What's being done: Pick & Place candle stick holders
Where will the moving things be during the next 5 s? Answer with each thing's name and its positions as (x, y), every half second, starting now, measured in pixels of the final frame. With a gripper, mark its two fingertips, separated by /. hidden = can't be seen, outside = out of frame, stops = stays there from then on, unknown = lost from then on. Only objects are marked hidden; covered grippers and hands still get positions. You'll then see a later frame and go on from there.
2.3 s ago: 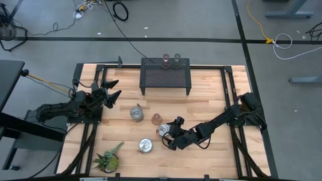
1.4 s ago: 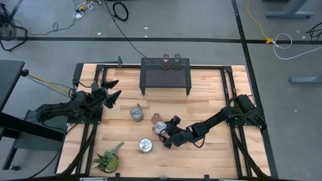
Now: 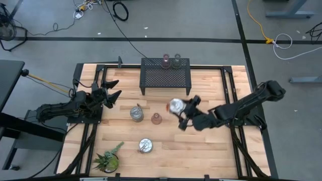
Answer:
silver-lidded jar with orange contents: (175, 107) (178, 88) (180, 73) (180, 72) (178, 72) (176, 72) (175, 72) (176, 72) stops
robot's right gripper: (173, 112)/(179, 102) (176, 84)/(184, 76) (177, 76)/(185, 69) (177, 76)/(184, 70) (175, 75)/(183, 69) (169, 76)/(176, 70) (171, 75)/(179, 69) (173, 76)/(181, 70) (173, 77)/(182, 69) (177, 76)/(186, 68) (183, 89)/(190, 80)

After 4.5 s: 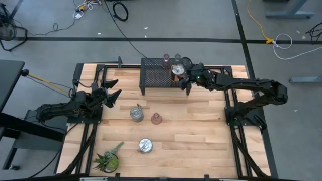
robot's left gripper: (118, 81)/(121, 90) (120, 82)/(121, 92) (124, 89)/(126, 101) (128, 97)/(128, 108) (130, 106)/(130, 117) (130, 106)/(131, 117) (131, 106)/(131, 117) (132, 106)/(132, 118) (135, 107)/(135, 118) (137, 107)/(138, 118) (140, 107)/(141, 118)
robot's right gripper: (177, 76)/(186, 68) (183, 89)/(190, 80) (183, 105)/(187, 94) (183, 104)/(189, 93) stops

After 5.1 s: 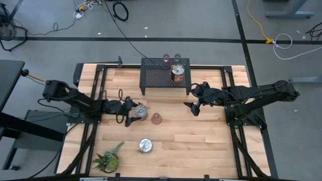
silver-lidded jar with dark contents: (141, 113) (144, 113) (144, 114) (144, 110) (147, 88) (154, 77) (161, 73) stops
robot's left gripper: (141, 107)/(142, 118) (145, 108)/(146, 119) (145, 110)/(145, 120) (144, 106)/(145, 117) (148, 83)/(151, 95) (152, 69)/(157, 79) (160, 68)/(165, 77) stops

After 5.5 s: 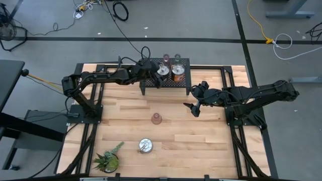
pink glass candlestick holder: (156, 119) (156, 119) (156, 119) (156, 119) (156, 119) (156, 119) (156, 119) (156, 116) (146, 95) (140, 76) (142, 69)
robot's left gripper: (160, 67)/(167, 77) (160, 65)/(166, 75) (155, 90)/(157, 103) (148, 108)/(149, 121) (151, 107)/(154, 120) (156, 110)/(159, 121) (158, 115)/(158, 119) (158, 114)/(158, 118) (143, 91)/(144, 96) (136, 70)/(138, 74) (140, 62)/(142, 65)
robot's right gripper: (183, 103)/(188, 91) (183, 103)/(188, 91) (183, 106)/(188, 93) (183, 110)/(187, 97) (183, 109)/(186, 97) (182, 108)/(186, 96) (182, 108)/(186, 95) (182, 107)/(186, 95) (182, 107)/(187, 95) (182, 104)/(187, 92) (181, 104)/(186, 91)

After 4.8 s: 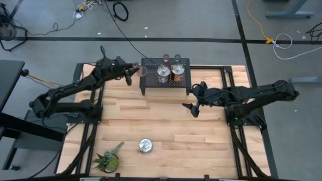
pink glass candlestick holder: (140, 70) (145, 67) (149, 64) (153, 61) stops
robot's left gripper: (137, 65)/(139, 68) (147, 60)/(149, 63) (152, 56)/(154, 60) (152, 56)/(154, 59) (154, 56)/(156, 60) (154, 55)/(156, 59) (155, 56)/(157, 60) (154, 56)/(157, 60) (153, 53)/(157, 60) (150, 48)/(154, 55) (137, 73)/(137, 81)

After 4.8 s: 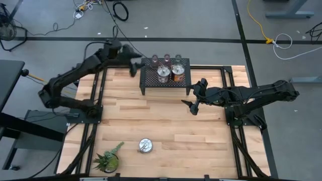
robot's left gripper: (142, 57)/(145, 65) (131, 91)/(128, 100) (132, 118)/(129, 127) (133, 132)/(129, 141) (136, 133)/(133, 143) (138, 135)/(134, 144) (141, 132)/(139, 144) (140, 134)/(137, 149) (145, 138)/(142, 153) (148, 140)/(146, 154) (152, 139)/(150, 153)

